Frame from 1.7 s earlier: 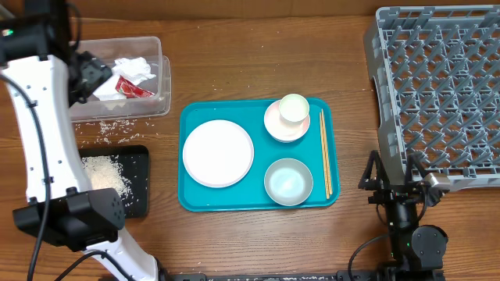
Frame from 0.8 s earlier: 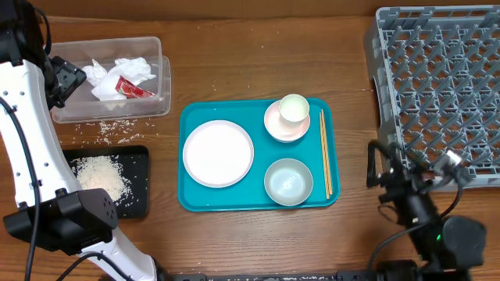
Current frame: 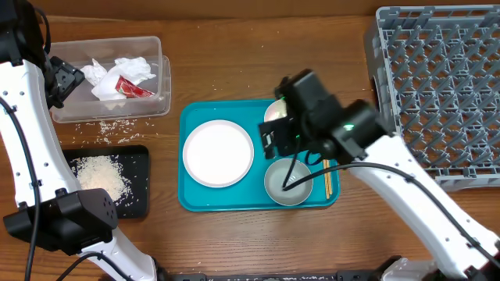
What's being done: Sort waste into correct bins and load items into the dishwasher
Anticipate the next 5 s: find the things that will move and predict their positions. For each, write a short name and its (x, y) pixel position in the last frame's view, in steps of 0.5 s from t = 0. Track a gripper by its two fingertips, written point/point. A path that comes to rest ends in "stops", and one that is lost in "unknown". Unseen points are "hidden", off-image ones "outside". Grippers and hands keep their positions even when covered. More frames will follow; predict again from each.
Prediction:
grey bowl: (288, 182) (288, 182) (288, 182) (288, 182) (288, 182) (288, 182) (290, 183) (296, 186) (342, 129) hidden hidden
robot's right gripper: (264, 139)/(304, 127) (244, 168)/(280, 158) (245, 177)/(282, 170) (238, 171)/(276, 166) (252, 172)/(283, 172) (256, 192)/(277, 192) (268, 190)/(276, 190) (274, 186)/(274, 186) (312, 119)/(312, 119) (493, 41)/(493, 41) outside

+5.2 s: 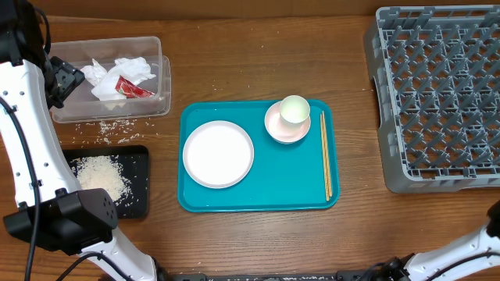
robot's right gripper: outside outside outside outside outside outside outside (367, 38)/(391, 52) (286, 68)/(322, 69) (265, 106)/(296, 105) (269, 112)/(294, 111)

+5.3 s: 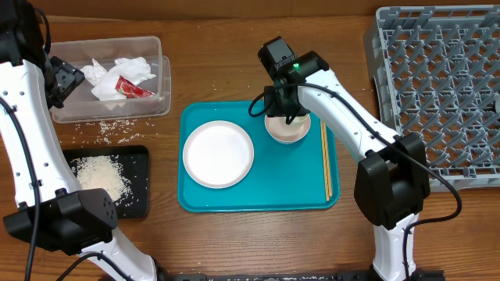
white cup: (294, 112) (294, 112) (296, 112) (313, 93) (396, 40) (487, 3) hidden (487, 39) (479, 38) (479, 47) (478, 60)
robot's right gripper: (275, 110)/(290, 110) (277, 110)/(291, 110) (281, 112)/(287, 111) (287, 99)/(287, 99) (408, 23)/(408, 23) outside outside outside (487, 36)/(487, 36) (487, 49)/(487, 52) outside

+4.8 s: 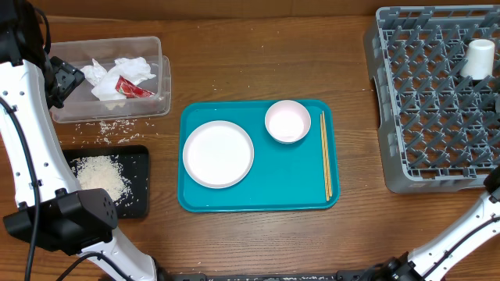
robot's right gripper: outside outside (471, 36)/(471, 36) (483, 49)/(483, 49) outside (457, 27)/(480, 50) (336, 59)/(366, 68) (282, 84)/(318, 81) (262, 89)/(293, 89) (254, 105)/(281, 104) (260, 125)/(280, 125)

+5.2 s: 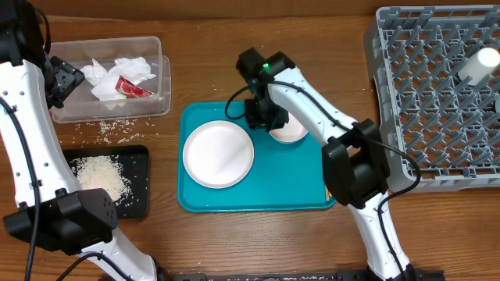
pink bowl: (287, 122) (287, 129) (338, 67) (479, 62) (486, 72) (470, 77) (477, 87) (479, 108) stops
robot's right gripper: (257, 129)/(270, 128) (268, 131)/(268, 131) (325, 52)/(325, 52) outside (498, 46)/(498, 46) (480, 68)/(480, 68) (497, 88)/(497, 89) outside (495, 80)/outside outside outside

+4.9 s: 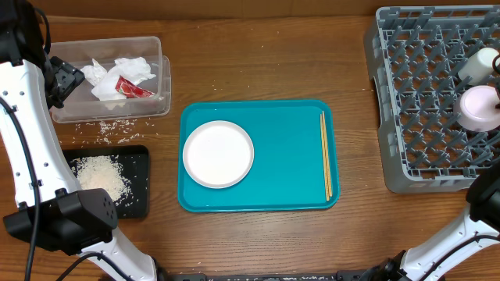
robot's right gripper: outside outside outside (401, 60)/(420, 76) (313, 126)/(337, 127) (308, 151)/(331, 151) (310, 155)/(331, 155) (320, 150)/(340, 150) (309, 150)/(327, 149) (310, 146)/(327, 145) (308, 145)/(328, 143)

